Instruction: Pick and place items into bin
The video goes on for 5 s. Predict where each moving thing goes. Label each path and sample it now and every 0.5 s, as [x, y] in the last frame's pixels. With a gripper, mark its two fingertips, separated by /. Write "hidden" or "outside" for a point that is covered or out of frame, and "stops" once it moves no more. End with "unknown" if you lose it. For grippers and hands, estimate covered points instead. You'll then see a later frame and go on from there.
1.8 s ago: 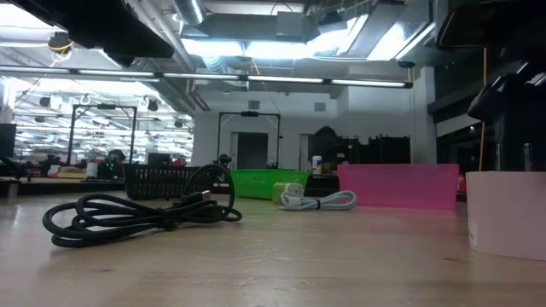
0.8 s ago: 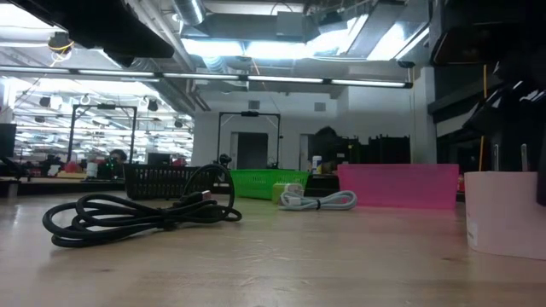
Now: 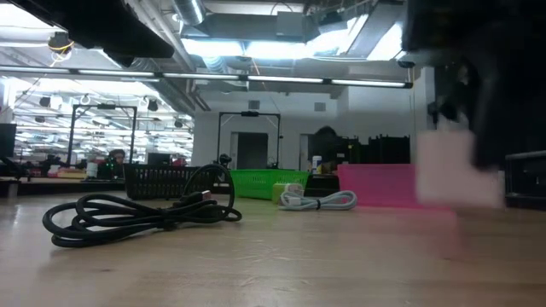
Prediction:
pink wall charger: [459, 169] [345, 74] [291, 72] [257, 78] [250, 78] stops
robot's left gripper: [172, 53]/[172, 53] [173, 53]/[173, 53] [176, 55]/[176, 55] [178, 56]/[174, 54] [197, 74]/[198, 77] [218, 74]/[227, 81] [231, 80]/[241, 88] [242, 79]/[253, 90] stops
robot's right gripper: [478, 178]/[467, 185] [357, 79]/[356, 86] [297, 74]/[300, 80] [254, 83]/[258, 89] [251, 81]/[255, 87] [250, 78]/[254, 83] [252, 82]/[257, 87] [251, 82]/[256, 87] [249, 78]/[254, 83] stops

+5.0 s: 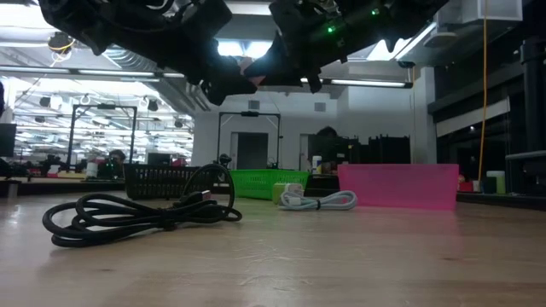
pink wall charger: [249, 75] [229, 62] [209, 49] [199, 52] [194, 67] [189, 81] [178, 102] [174, 115] [169, 139] [164, 165] [160, 186]
robot's left gripper: [245, 79]/[254, 89] [234, 70]/[245, 80] [216, 59]/[225, 65] [193, 60]/[200, 63] [194, 66]/[200, 68] [185, 91]/[191, 93] [169, 114]/[174, 115] [165, 126]/[170, 127] [163, 145]/[167, 149] [163, 165]/[167, 169] [163, 178]/[167, 183]
robot's right gripper: [249, 78]/[254, 83] [247, 67]/[262, 85] [271, 74]/[277, 83] [275, 77]/[275, 78] [294, 101]/[294, 101] [296, 105]/[296, 105] [296, 106]/[296, 106] stops

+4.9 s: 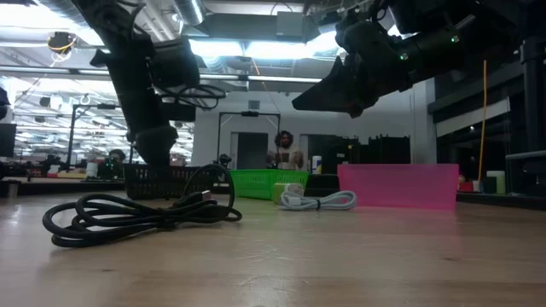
coiled black cable: [142, 214] [142, 214] [142, 214] [142, 214] [142, 214] [142, 214] [142, 214] [142, 213] [139, 193] [134, 101] [147, 80]
robot's left gripper: [163, 177]/[167, 183] [166, 176]/[170, 182] [177, 163]/[181, 168] [187, 119]/[188, 114] [180, 98]/[177, 87] [166, 98]/[163, 82] [139, 143]/[139, 123] [133, 232]/[138, 233] [100, 232]/[98, 232] [119, 123]/[117, 122] [139, 98]/[137, 97]
robot's right gripper: [295, 109]/[295, 110] [295, 109]/[295, 110] [295, 110]/[295, 110] [295, 110]/[295, 110] [296, 111]/[296, 112] [296, 116]/[296, 116] [299, 124]/[299, 124] [298, 122]/[298, 122] stops

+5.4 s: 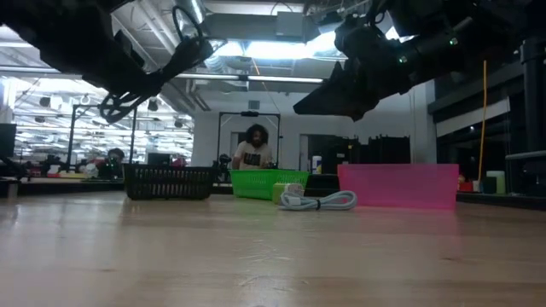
coiled black cable: [161, 71] [181, 66] [215, 50] [223, 38] [241, 40] [275, 39] [284, 37] [284, 36] [284, 36] [284, 36] [283, 41]
robot's left gripper: [156, 91]/[154, 90] [179, 88]/[177, 87] [216, 71]/[215, 70] [224, 57]/[224, 56] [244, 59]/[244, 58] [277, 59]/[277, 58] [290, 55]/[290, 54] [290, 55]/[290, 54] [289, 64]/[289, 60] [277, 72]/[279, 67] [236, 47]/[230, 38]
robot's right gripper: [296, 114]/[296, 115] [295, 110]/[295, 110] [298, 93]/[298, 93] [294, 58]/[294, 58] [286, 29]/[285, 37] [286, 26]/[283, 42] [286, 26]/[283, 42] [286, 30]/[286, 31] [286, 30]/[286, 30] [286, 28]/[286, 29] [286, 35]/[286, 35]

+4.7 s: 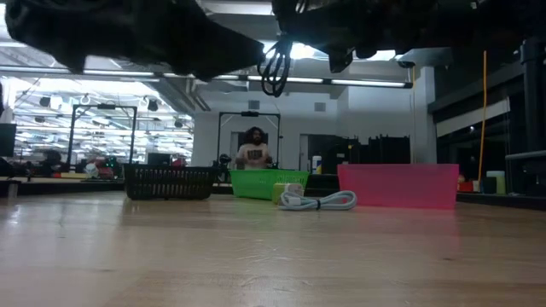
coiled black cable: [284, 37] [282, 44] [282, 53] [324, 73] [366, 93] [380, 111] [394, 137] [403, 159] [401, 176] [398, 187] [398, 191]
robot's left gripper: [266, 58]/[265, 51] [225, 46]/[221, 41] [224, 67]/[224, 67] [223, 55]/[223, 55] [221, 33]/[221, 33] stops
robot's right gripper: [286, 30]/[286, 30] [285, 43]/[285, 43] [283, 53]/[283, 53] [305, 81]/[305, 81] [366, 92]/[366, 92] [383, 108]/[383, 108] [398, 140]/[399, 140] [414, 159]/[414, 159] [411, 164]/[414, 165] [404, 160]/[413, 162] [357, 117]/[357, 118]

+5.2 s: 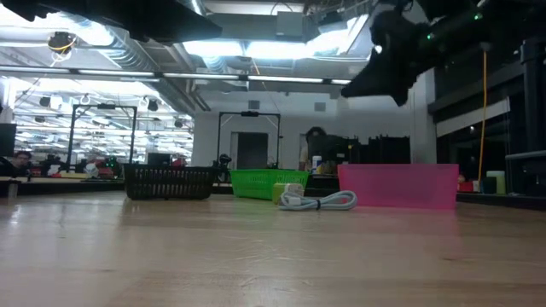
coiled white cable: [317, 201] [317, 201] [317, 201] [317, 201] [317, 201] [317, 201] [319, 201] [325, 201] [341, 152] [331, 94] [330, 80]
robot's left gripper: [221, 33]/[221, 33] [218, 40]/[218, 39] [215, 46]/[215, 46] [213, 51]/[213, 51] [205, 71]/[205, 71] [205, 70]/[205, 70] [205, 71]/[205, 70] [205, 71]/[205, 71] [203, 69]/[203, 69] [194, 61]/[193, 61] [202, 68]/[202, 67]
robot's right gripper: [345, 99]/[345, 99] [328, 114]/[328, 114] [331, 138]/[331, 138] [315, 159]/[315, 159] [327, 177]/[323, 172] [334, 217]/[329, 208] [337, 224]/[335, 222] [342, 223]/[342, 223] [355, 160]/[355, 160] [339, 108]/[339, 108] [333, 92]/[333, 92]

